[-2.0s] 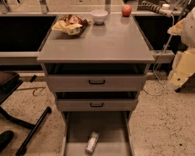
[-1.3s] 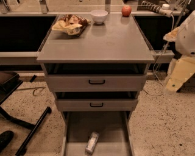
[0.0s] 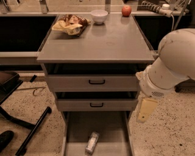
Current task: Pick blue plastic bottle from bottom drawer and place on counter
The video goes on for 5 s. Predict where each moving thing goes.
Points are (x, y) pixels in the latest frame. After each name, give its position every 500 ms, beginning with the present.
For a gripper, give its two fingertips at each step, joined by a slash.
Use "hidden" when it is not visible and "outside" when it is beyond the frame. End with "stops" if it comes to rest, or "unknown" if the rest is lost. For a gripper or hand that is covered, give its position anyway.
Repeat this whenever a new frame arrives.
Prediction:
robot gripper: (136, 74)/(140, 122) (135, 78)/(138, 124) (126, 84)/(129, 126) (118, 87)/(121, 127) (117, 88)/(121, 127) (113, 96)/(117, 133) (108, 104)/(112, 139) (105, 109)/(110, 141) (104, 110)/(110, 141) (102, 112)/(109, 143) (99, 117)/(108, 146)

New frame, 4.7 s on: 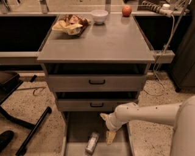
robot gripper: (100, 114)/(108, 144) (98, 118)/(107, 147) (97, 121)/(106, 150) (96, 124)/(105, 152) (93, 129)/(102, 155) (93, 129)/(102, 155) (91, 129)/(100, 155) (90, 129)/(99, 155) (87, 131)/(97, 155) (84, 132)/(95, 155) (84, 135)/(94, 155)

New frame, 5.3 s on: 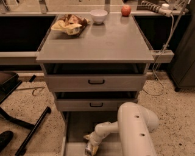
clear plastic bottle with blue label: (90, 146) (90, 145) (91, 145) (94, 135) (98, 124) (100, 117) (99, 116) (112, 109) (130, 99) (130, 98) (132, 94)
robot gripper: (83, 137)/(93, 155) (85, 140)/(91, 153) (87, 140)/(91, 153) (91, 129)/(94, 142) (95, 119)/(97, 132) (97, 111)/(99, 124) (94, 110)/(97, 124) (109, 102)/(107, 116) (128, 91)/(123, 105) (128, 90)/(123, 104) (129, 87)/(124, 101)

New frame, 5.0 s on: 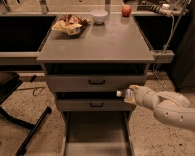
clear plastic bottle with blue label: (132, 94) (127, 88) (125, 85) (122, 77) (115, 63) (114, 54) (112, 48) (113, 43) (111, 45) (110, 45) (110, 41)
robot gripper: (129, 87)/(124, 101) (125, 79)/(120, 94) (122, 76)/(118, 91) (120, 69)/(115, 85) (112, 53)/(107, 71) (111, 44)/(106, 63) (109, 37)/(105, 57) (109, 34)/(106, 53) (108, 36)/(105, 54) (106, 36)/(104, 53) (106, 33)/(104, 50)

